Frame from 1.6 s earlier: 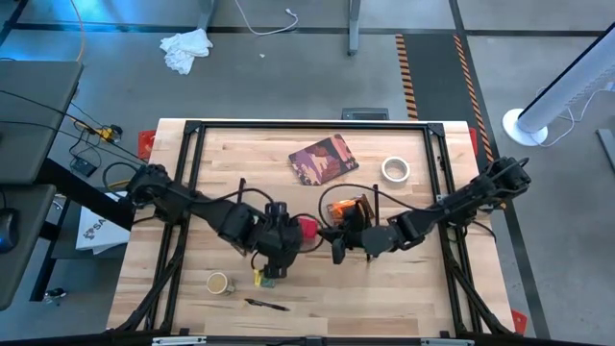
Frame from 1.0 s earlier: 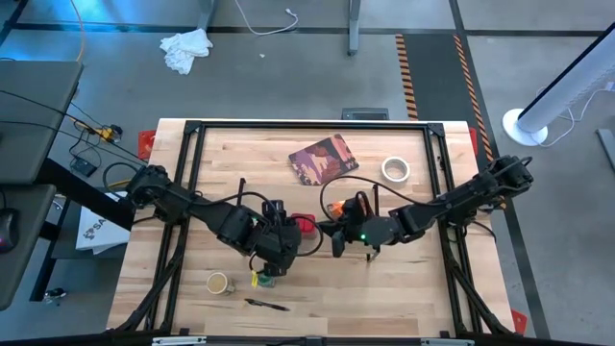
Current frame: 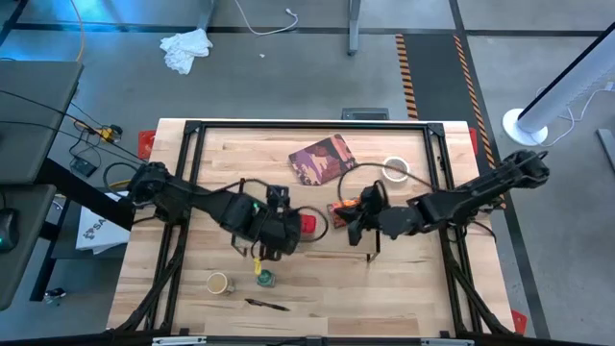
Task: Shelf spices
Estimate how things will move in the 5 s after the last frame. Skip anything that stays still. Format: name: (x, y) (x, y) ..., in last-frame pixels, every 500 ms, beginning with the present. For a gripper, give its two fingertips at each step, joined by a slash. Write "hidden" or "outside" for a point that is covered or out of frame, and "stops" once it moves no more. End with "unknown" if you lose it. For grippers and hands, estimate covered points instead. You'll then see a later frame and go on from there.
red-lidded spice tin: (304, 226) (298, 238) (292, 251) (286, 263) hidden hidden (300, 281) stops
robot's left gripper: (291, 207)/(288, 230) (301, 211)/(298, 233) (309, 220)/(307, 241) (292, 259)/(286, 274) (299, 281)/(292, 294) (307, 272)/(298, 295) (305, 235)/(301, 264) (306, 198)/(318, 222) (289, 152)/(307, 174) (281, 121)/(296, 146) (279, 118)/(296, 139)
robot's right gripper: (335, 210)/(335, 210) (346, 201)/(346, 201) (346, 202)/(346, 202) (346, 207)/(346, 207) (345, 210)/(345, 210) (345, 213)/(345, 213) (352, 213)/(352, 213) (352, 217)/(353, 211) (358, 221)/(355, 202) (350, 209)/(348, 190) (352, 203)/(350, 193)

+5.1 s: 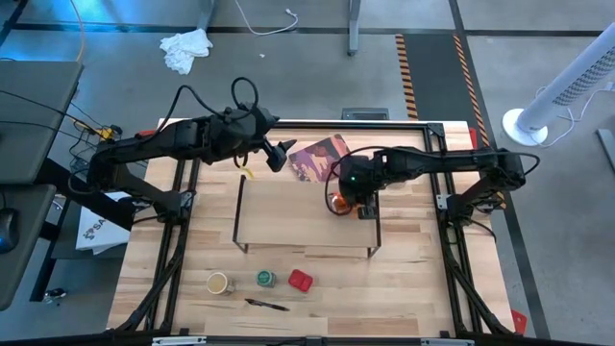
orange taco seasoning packet: (349, 205) (332, 177) (325, 170) (323, 178) (321, 186) (313, 187) (309, 185) (305, 181) (289, 154) (270, 122) (288, 119)
robot's left gripper: (279, 118)/(296, 140) (283, 125)/(299, 146) (268, 93)/(286, 119) (296, 134)/(300, 170) (313, 152)/(311, 190) (317, 169)/(309, 206) (315, 174)/(310, 199) (310, 183)/(309, 188) (295, 168)/(294, 173) (282, 118)/(283, 122) (289, 110)/(290, 114)
robot's right gripper: (352, 198)/(351, 193) (341, 180)/(341, 179) (323, 147)/(323, 147) (329, 170)/(329, 170) (325, 184)/(325, 184) (311, 184)/(311, 184) (308, 180)/(308, 180) (306, 178)/(305, 177) (310, 137)/(302, 129) (311, 149)/(309, 130) (312, 134)/(313, 114)

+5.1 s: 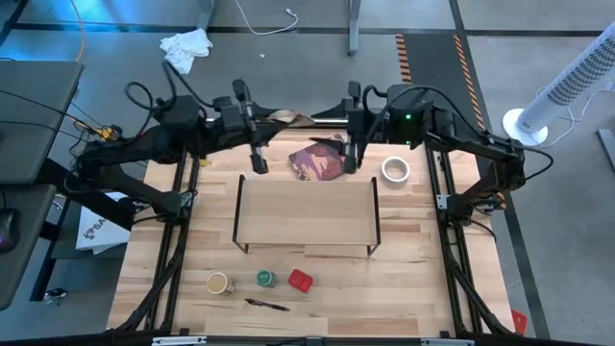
orange taco seasoning packet: (291, 118) (303, 121) (306, 124) (309, 128) (306, 122) (304, 138) (303, 143) (302, 145) (301, 146) (301, 143) (300, 139)
robot's left gripper: (295, 113)/(296, 117) (306, 115)/(307, 119) (293, 105)/(296, 114) (264, 90)/(263, 97) (292, 113)/(291, 108) (298, 143)/(292, 136) (315, 156)/(310, 149) (314, 158)/(307, 153) (313, 158)/(306, 151) (314, 155)/(308, 148) (313, 155)/(313, 155)
robot's right gripper: (310, 137)/(311, 117) (308, 131)/(309, 120) (312, 123)/(313, 123) (319, 119)/(319, 119) (312, 116)/(312, 116) (311, 127)/(311, 127) (308, 134)/(308, 134) stops

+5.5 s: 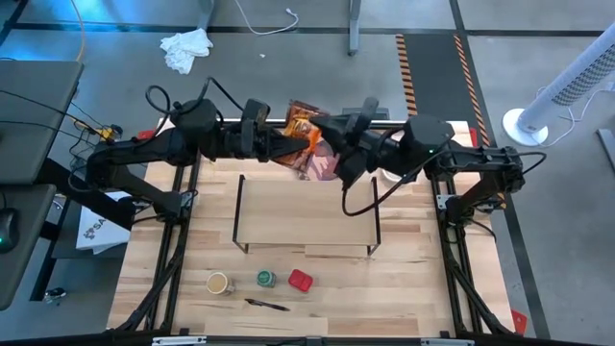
orange taco seasoning packet: (300, 136) (292, 127) (289, 121) (290, 116) (300, 117) (309, 118) (318, 118) (341, 168) (356, 234) (371, 284) (364, 286)
robot's left gripper: (310, 145)/(310, 145) (302, 136)/(301, 135) (295, 127)/(296, 128) (300, 122)/(300, 124) (307, 122)/(308, 123) (318, 123)/(318, 125) (310, 120)/(311, 125) (268, 113)/(274, 124) (273, 133)/(281, 147) (282, 171)/(288, 180) (260, 166)/(266, 173)
robot's right gripper: (314, 118)/(315, 116) (366, 55)/(380, 45) (371, 67)/(376, 61) (327, 99)/(331, 90) (315, 103)/(316, 95) (313, 108)/(313, 103) (326, 98)/(326, 98) (356, 138)/(356, 138) (349, 230)/(349, 230) (376, 279)/(376, 279) (353, 269)/(353, 269)

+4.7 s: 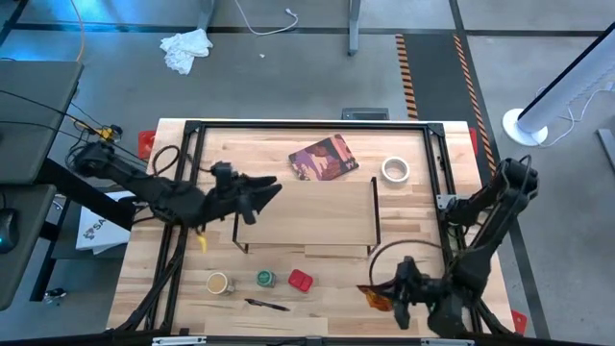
orange taco seasoning packet: (379, 297) (354, 279) (329, 260) (334, 235) (327, 235) (326, 253) (323, 255) (328, 255) stops
wooden shelf with black legs: (307, 213) (295, 211) (283, 210) (282, 196) (282, 189) stops
robot's left gripper: (277, 178)/(282, 185) (258, 163)/(264, 169) (256, 163)/(262, 170) (245, 161)/(252, 169) (234, 160)/(242, 167) (232, 160)/(241, 167) (233, 161)/(241, 168) (233, 161)/(241, 168) (232, 160)/(241, 168) (224, 154)/(237, 164) (205, 131)/(205, 131)
robot's right gripper: (374, 289)/(374, 289) (343, 261)/(343, 261) (325, 257)/(325, 257) (329, 219)/(329, 219) (328, 227)/(328, 227) (327, 245)/(327, 245) (319, 252)/(319, 252) (316, 247)/(318, 240) (315, 240)/(318, 232) (321, 201)/(326, 192) (319, 171)/(320, 171)

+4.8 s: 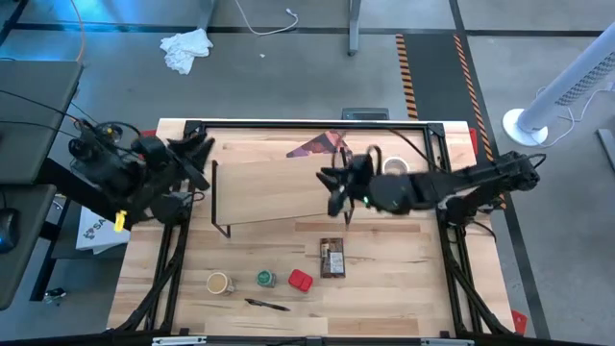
wooden shelf with black legs: (282, 189) (282, 189) (287, 189) (295, 189) (302, 188) stops
robot's left gripper: (208, 133)/(215, 138) (229, 166)/(229, 166) (244, 199)/(244, 199) (255, 191)/(255, 191) (261, 192)/(261, 192) (246, 173)/(246, 173) (218, 158)/(218, 158) (215, 177)/(215, 177) (219, 177)/(219, 177) (224, 167)/(224, 167) (230, 163)/(230, 163)
robot's right gripper: (317, 174)/(321, 170) (333, 180)/(333, 180) (325, 174)/(325, 174) (334, 167)/(334, 167) (352, 165)/(352, 165) (351, 162)/(351, 162) (385, 148)/(385, 148) (390, 151)/(390, 151) (382, 160)/(382, 160) (373, 172)/(373, 172) (371, 177)/(371, 177)

